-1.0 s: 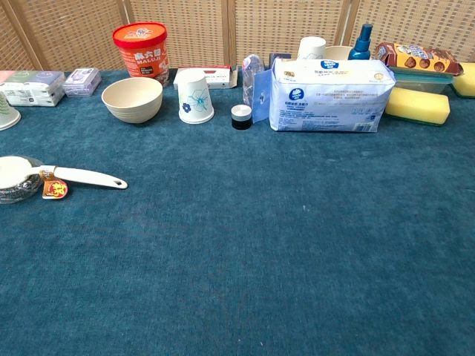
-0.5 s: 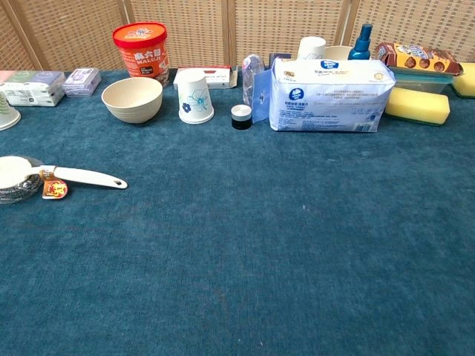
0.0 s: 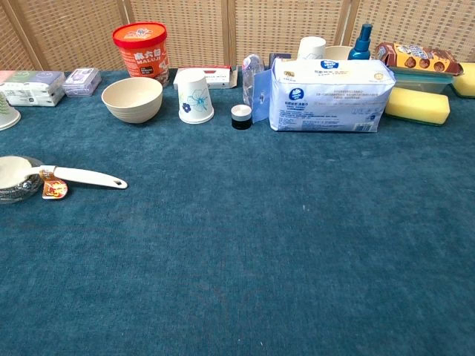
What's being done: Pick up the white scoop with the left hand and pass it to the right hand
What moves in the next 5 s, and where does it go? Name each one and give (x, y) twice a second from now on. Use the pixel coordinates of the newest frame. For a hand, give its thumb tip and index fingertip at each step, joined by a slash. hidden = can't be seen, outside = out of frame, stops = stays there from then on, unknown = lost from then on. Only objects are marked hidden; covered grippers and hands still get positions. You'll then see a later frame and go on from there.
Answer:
white scoop with steel scrubber head: (45, 178) (46, 177) (49, 179) (54, 170) (95, 147) (200, 145) (293, 150) (322, 136) (338, 129) (346, 124) (347, 120)
left robot hand: outside (2, 203)/(46, 137) (5, 205)/(42, 157) (9, 196)/(44, 159) (53, 175)/(87, 136) (152, 174)/(184, 131) (238, 181)/(266, 132) (266, 167)/(287, 115) (283, 163)/(297, 106) (297, 164)/(304, 104) (297, 163)/(306, 92)
right robot hand: outside outside outside outside outside (469, 161)/(448, 68) (451, 160)/(416, 63) (437, 170)/(394, 74) (404, 175)/(362, 80) (382, 153)/(359, 101) (383, 126)/(379, 136)

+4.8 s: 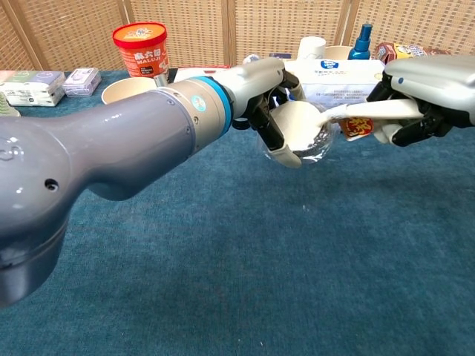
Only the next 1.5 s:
white scoop with steel scrubber head: (344, 122) (352, 117) (364, 119) (380, 113)
left robot hand: (300, 165)/(306, 105) (293, 159)/(306, 74) (261, 146)/(284, 58) (76, 95)/(108, 1)
right robot hand: (381, 128)/(376, 136) (387, 123)/(382, 136) (401, 122)/(397, 134) (421, 116)/(415, 131)

